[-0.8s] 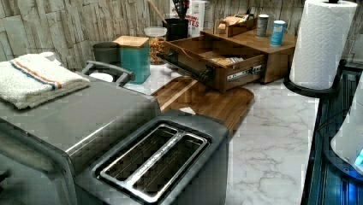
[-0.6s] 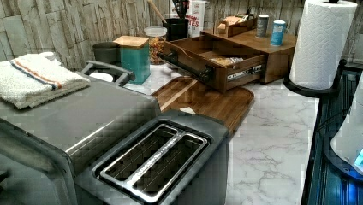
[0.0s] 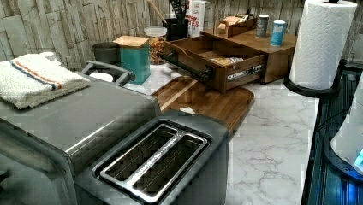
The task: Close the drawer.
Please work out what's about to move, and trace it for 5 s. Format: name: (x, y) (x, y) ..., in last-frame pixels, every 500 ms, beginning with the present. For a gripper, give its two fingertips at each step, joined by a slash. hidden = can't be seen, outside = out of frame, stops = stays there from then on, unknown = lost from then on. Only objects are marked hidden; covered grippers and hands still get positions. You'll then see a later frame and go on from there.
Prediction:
wooden drawer with black handle: (216, 61) (216, 61) (216, 61) (216, 61) (216, 61) (216, 61) (216, 61) (221, 60) (226, 59) (233, 57) (245, 54)
black robot gripper: (180, 20)/(183, 20) (175, 36)/(178, 35) (169, 46)/(172, 46) (163, 57)/(165, 56) (161, 62)/(164, 61) (162, 66)/(165, 66) (168, 74)/(171, 73) (178, 70)/(180, 69) (186, 59)/(189, 59) (199, 53)/(202, 52) (217, 49)/(220, 48)

